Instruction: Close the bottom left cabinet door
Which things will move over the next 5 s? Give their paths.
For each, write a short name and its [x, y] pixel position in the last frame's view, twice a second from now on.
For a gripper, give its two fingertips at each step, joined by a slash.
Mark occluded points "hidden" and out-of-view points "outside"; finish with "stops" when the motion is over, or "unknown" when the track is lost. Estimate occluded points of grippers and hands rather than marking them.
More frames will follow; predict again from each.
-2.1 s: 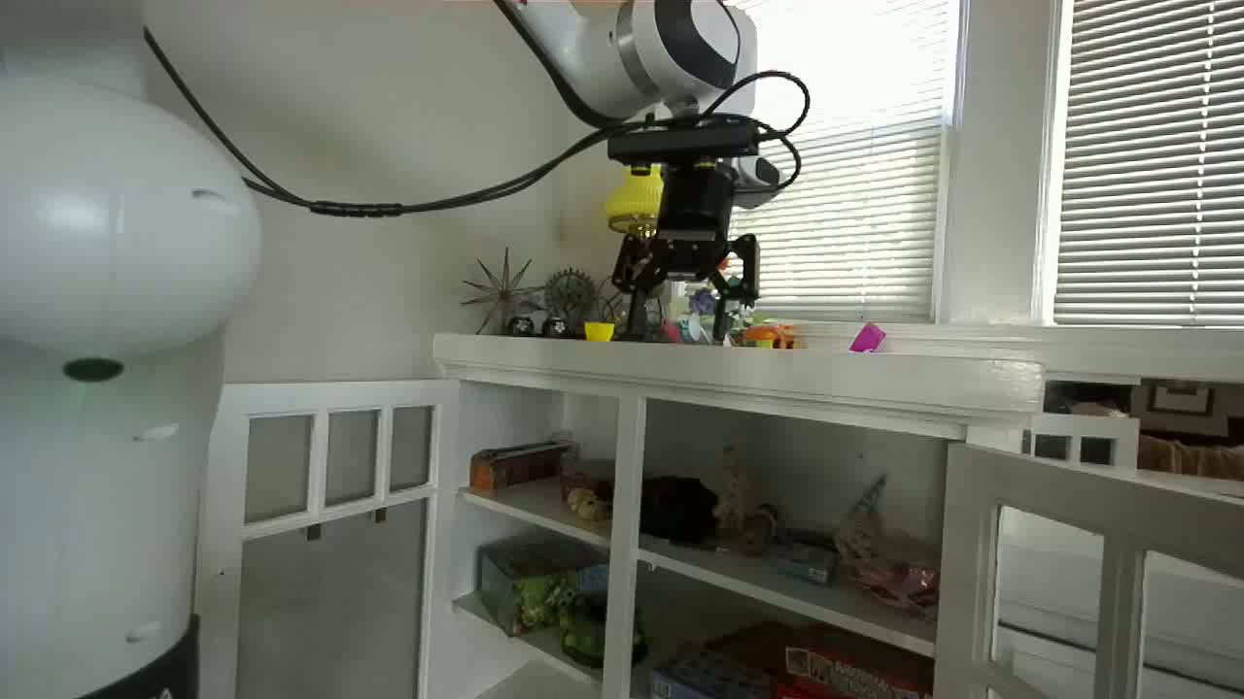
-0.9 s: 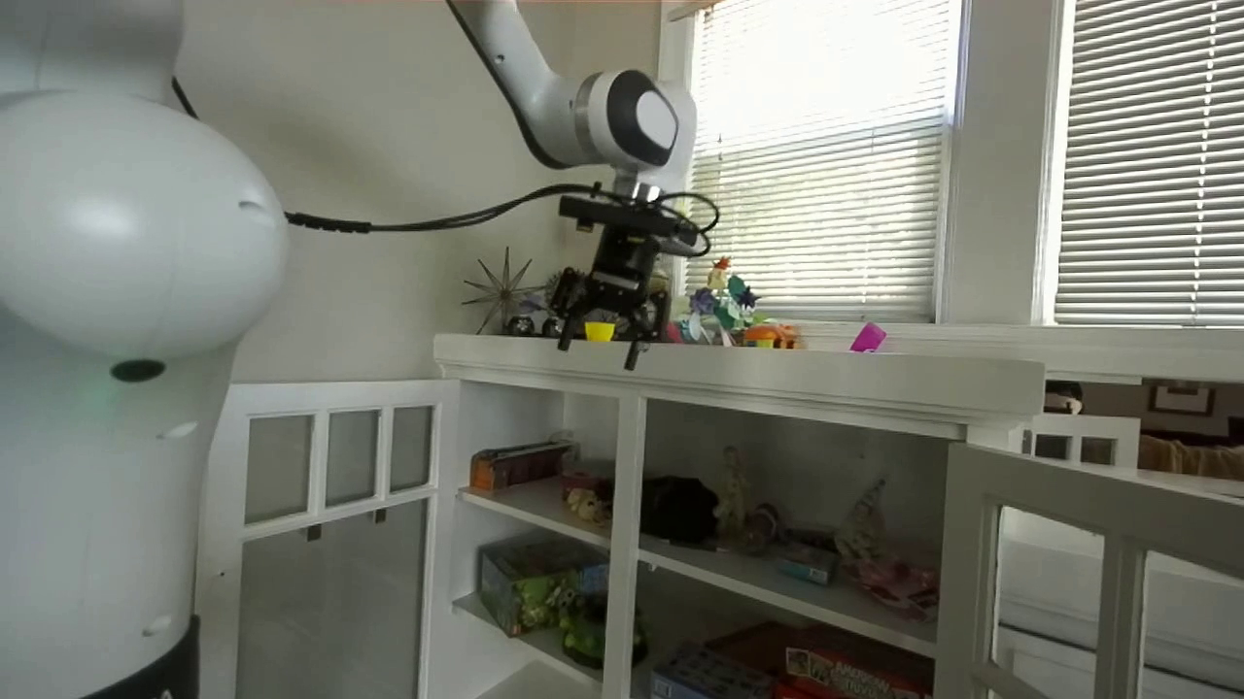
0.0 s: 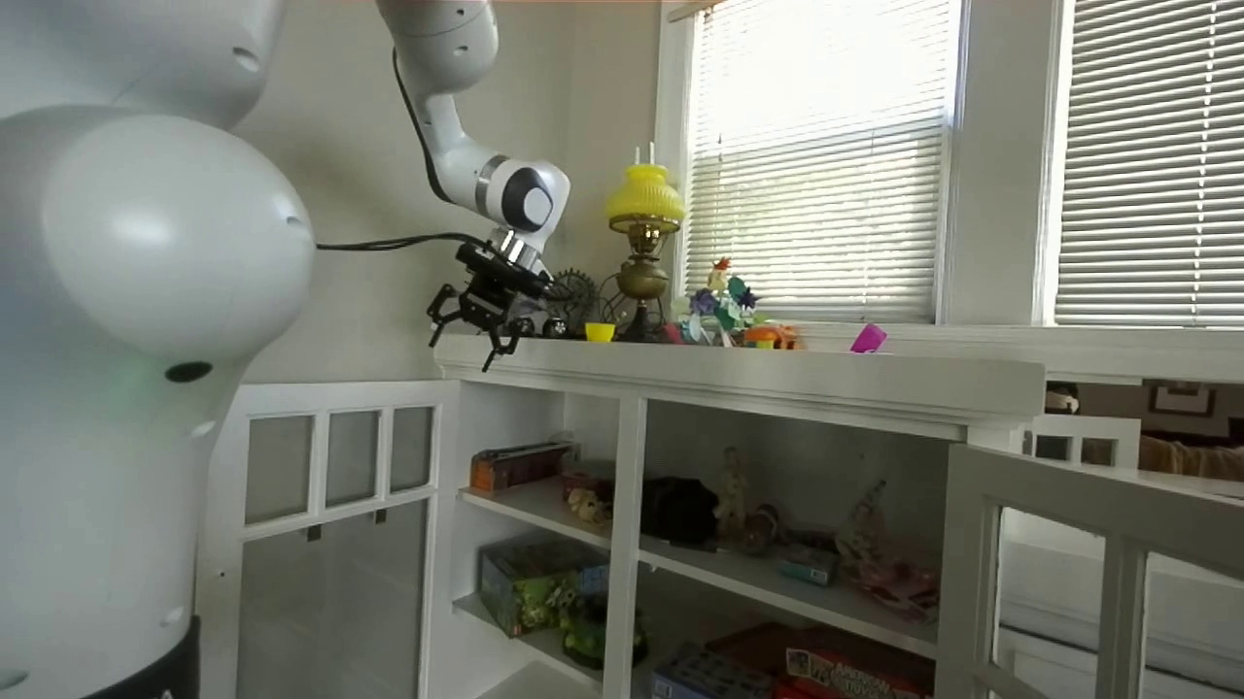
gripper: [486, 371]/[438, 349] [426, 361]/[379, 335] [420, 360]/[373, 333] [380, 353]/[336, 321] [314, 381]/[276, 346] [305, 392]/[269, 359] [304, 391]/[268, 358] [303, 398]/[264, 369] [297, 400]/[257, 372] [295, 415]/[253, 389] [315, 411]/[268, 391]

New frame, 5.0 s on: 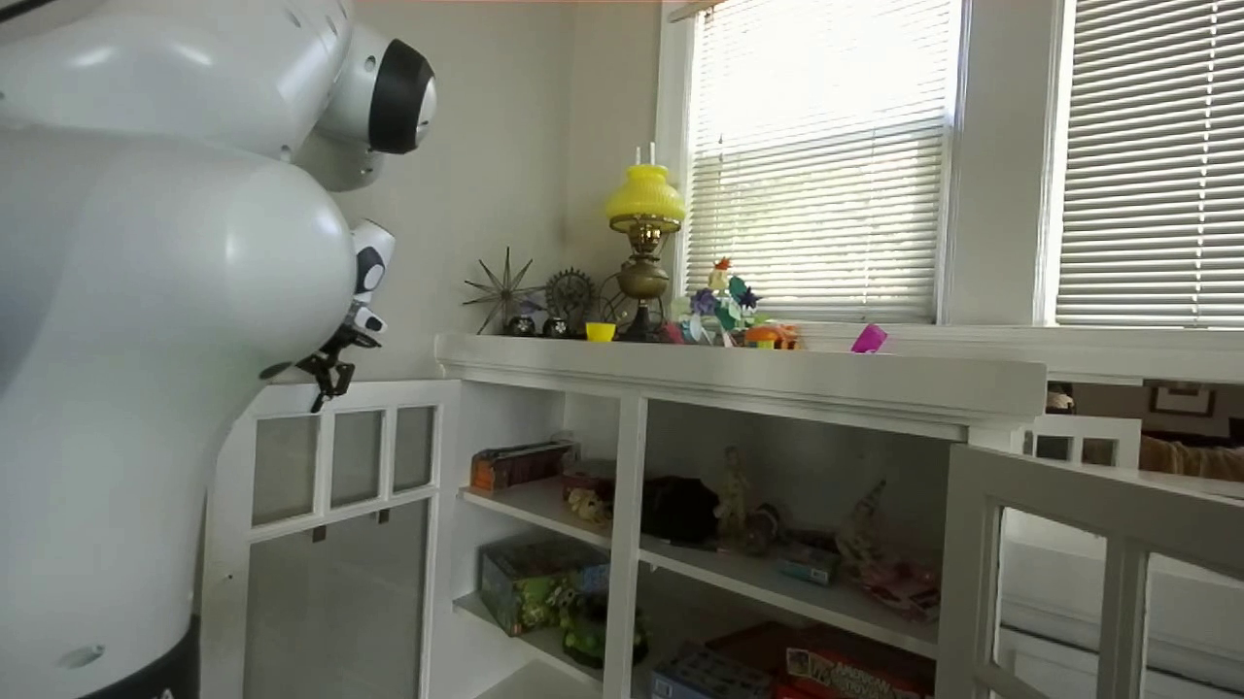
white glass-paned cabinet door: [327, 548] [333, 550] [344, 551] [357, 553] [383, 554] [417, 555] [447, 555] [463, 555] stops
gripper: [315, 411]/[268, 391] [333, 409]/[283, 395] [362, 404]/[311, 395] [380, 406]/[330, 400] [415, 411]/[365, 411] [459, 402]/[412, 411] [494, 386]/[450, 403] [519, 382]/[479, 404] [491, 380]/[452, 398] [427, 383]/[406, 389] [429, 411]/[428, 411]

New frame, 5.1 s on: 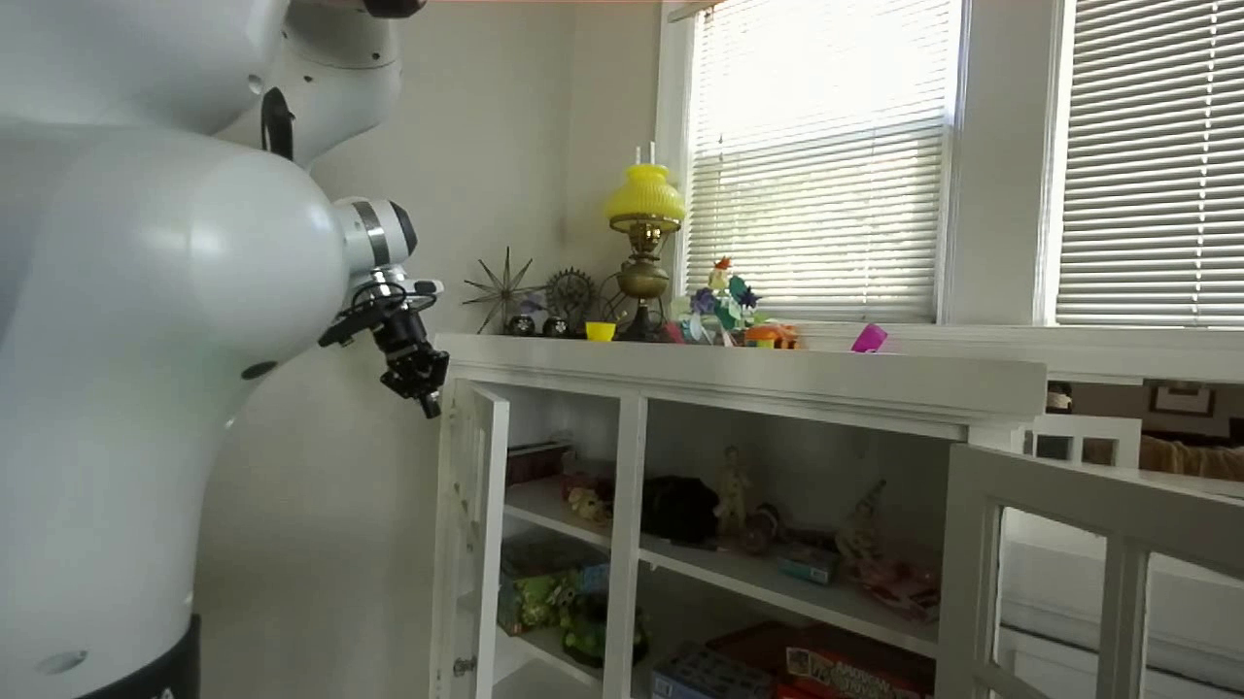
white glass-paned cabinet door: [468, 555] [468, 555] [472, 555] [474, 555] [476, 555] [480, 555] [487, 555] [496, 555] [505, 555] [511, 553] [517, 553]
gripper: [435, 415]/[435, 415] [459, 422]/[458, 422] [484, 418]/[483, 419] [490, 429]/[490, 430] [489, 442]/[488, 442] [493, 443]/[493, 444] [508, 435]/[507, 435] [528, 426]/[528, 427] [545, 418]/[545, 418] [554, 419]/[554, 419] [572, 426]/[571, 426]

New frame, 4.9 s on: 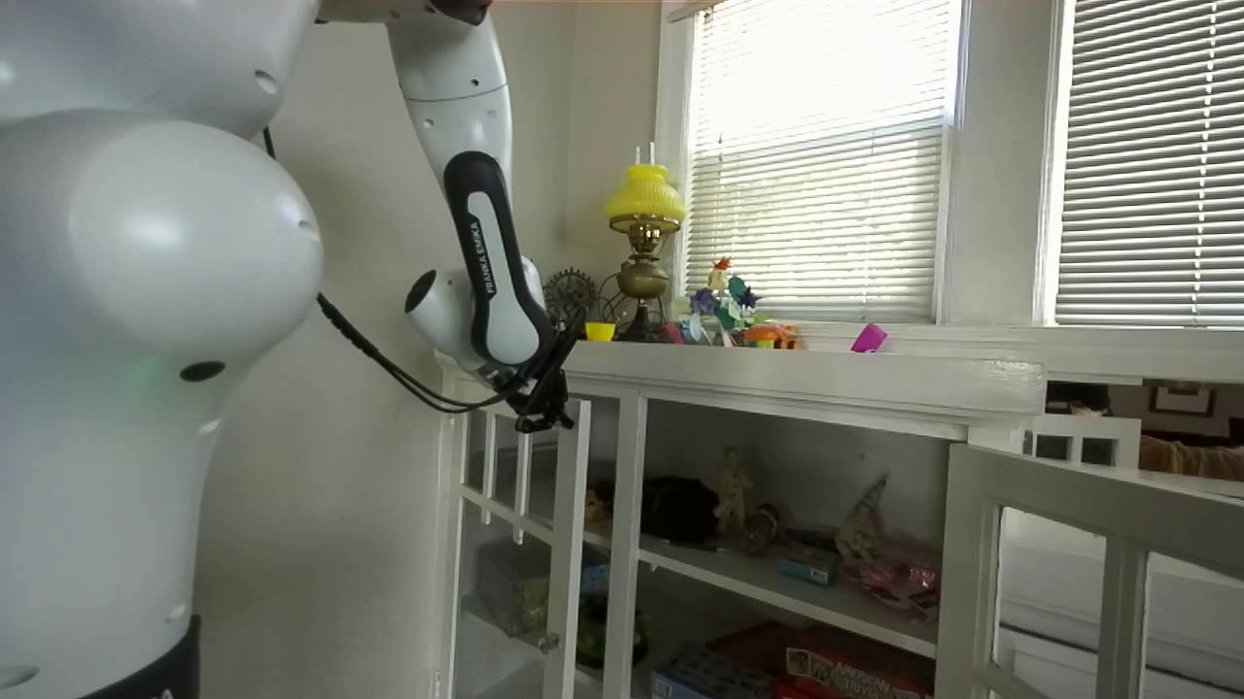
gripper: [566, 425]/[566, 426] [583, 420]/[583, 420] [589, 415]/[589, 416] [596, 416]/[596, 417] [606, 420]/[606, 420] [614, 423]/[614, 423] [618, 428]/[618, 428] [578, 446]/[578, 446] [524, 501]/[524, 502] [453, 549]/[421, 560] [462, 545]/[424, 559]

